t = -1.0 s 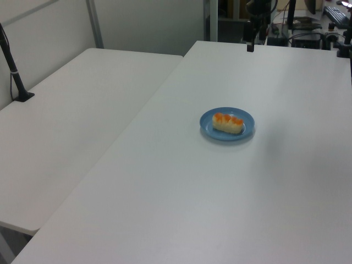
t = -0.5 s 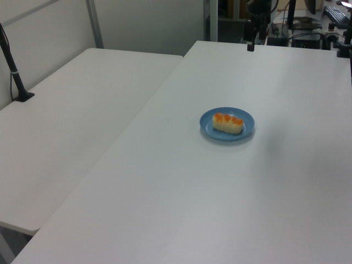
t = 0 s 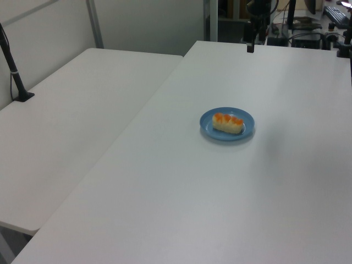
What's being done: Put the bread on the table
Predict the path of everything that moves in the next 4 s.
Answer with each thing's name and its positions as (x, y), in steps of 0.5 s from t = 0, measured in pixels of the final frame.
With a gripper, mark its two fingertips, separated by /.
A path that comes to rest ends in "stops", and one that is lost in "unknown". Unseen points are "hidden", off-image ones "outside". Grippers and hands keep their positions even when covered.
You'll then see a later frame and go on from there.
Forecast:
toy bread loaf: (228, 123) (228, 123) (228, 123) (227, 120) (250, 123) (267, 149) (276, 167) (278, 170) (278, 170)
gripper: (261, 41)/(250, 52) (247, 63)/(237, 73) (237, 109)/(229, 122) (231, 123)/(227, 130) (250, 116)/(249, 120) (277, 151)/(276, 157) (276, 153)/(273, 173) (260, 113)/(254, 131) (263, 59)/(255, 72)

